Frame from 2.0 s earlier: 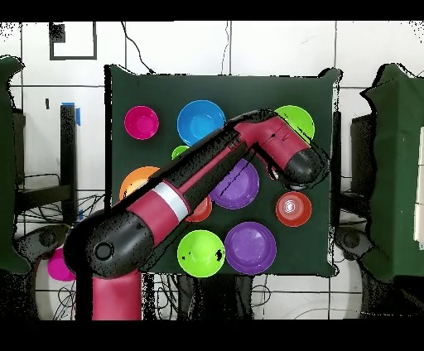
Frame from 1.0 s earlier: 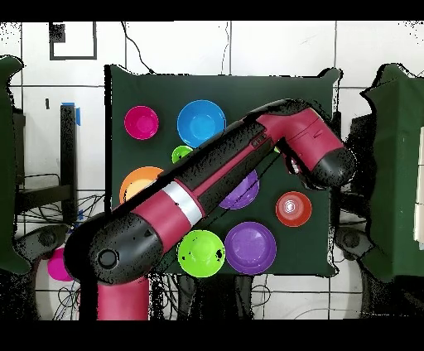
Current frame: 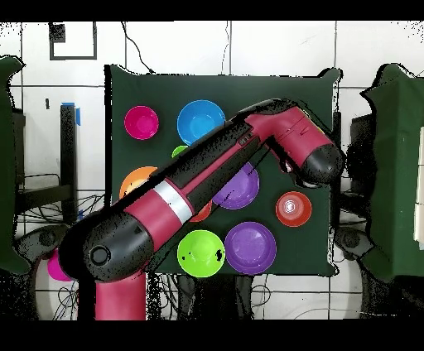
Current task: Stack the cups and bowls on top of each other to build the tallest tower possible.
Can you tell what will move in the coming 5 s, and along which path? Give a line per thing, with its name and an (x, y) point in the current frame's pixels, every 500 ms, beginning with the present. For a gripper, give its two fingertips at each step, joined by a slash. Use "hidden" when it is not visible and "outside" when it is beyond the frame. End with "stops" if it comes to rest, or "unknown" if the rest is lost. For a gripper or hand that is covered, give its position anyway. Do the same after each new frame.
gripper: (290, 158)/(303, 155) (284, 158)/(297, 156) (277, 158)/(290, 155) (272, 154)/(286, 152) (265, 146)/(279, 143) (260, 138)/(273, 135) (259, 134)/(272, 130) (264, 132)/(277, 127) (268, 137)/(280, 132) (265, 146)/(277, 141) (264, 148)/(275, 144)

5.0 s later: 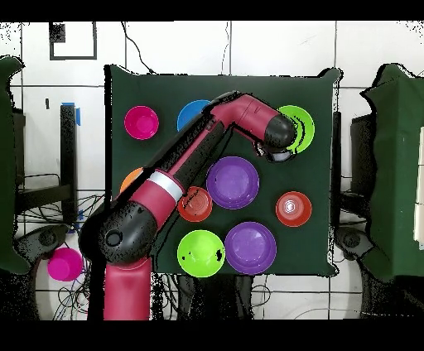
gripper: (264, 148)/(275, 144) (264, 148)/(275, 144) (263, 148)/(275, 143) (263, 146)/(274, 142) (260, 146)/(271, 140) (260, 145)/(270, 140) stops

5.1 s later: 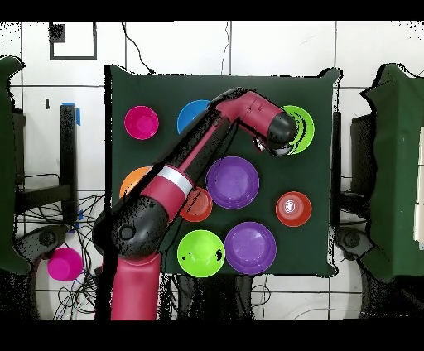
gripper: (261, 142)/(271, 136) (262, 143)/(272, 137) (265, 143)/(275, 138) (266, 143)/(276, 138) (269, 143)/(280, 138) (271, 142)/(282, 136) (273, 142)/(283, 136) (273, 142)/(283, 137) (273, 142)/(284, 137) (272, 143)/(283, 137) (271, 146)/(281, 141)

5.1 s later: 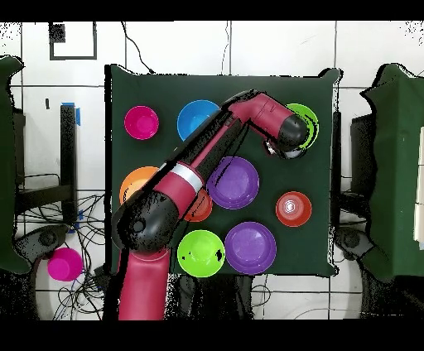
green bowl: (293, 127) (293, 127) (296, 126) (297, 125) (297, 125) (297, 126) (292, 130) (293, 130) (294, 131) (296, 133) (300, 136)
gripper: (271, 146)/(281, 141) (271, 146)/(282, 141) (276, 146)/(287, 141) (279, 147)/(290, 141) (278, 146)/(289, 141) (270, 147)/(281, 142) (269, 145)/(271, 144) (273, 143)/(273, 143) (275, 144)/(275, 144) (280, 148)/(280, 148) (284, 150)/(284, 150)

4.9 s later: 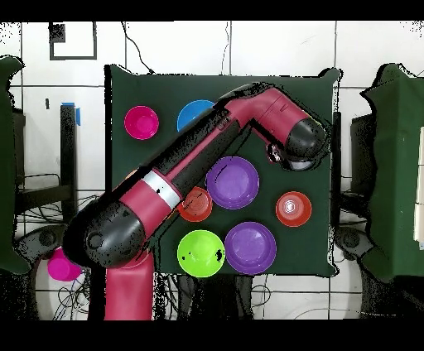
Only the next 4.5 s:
gripper: (283, 150)/(283, 150) (288, 148)/(288, 148) (291, 150)/(291, 150) (289, 153)/(289, 153) (283, 157)/(296, 154) stops

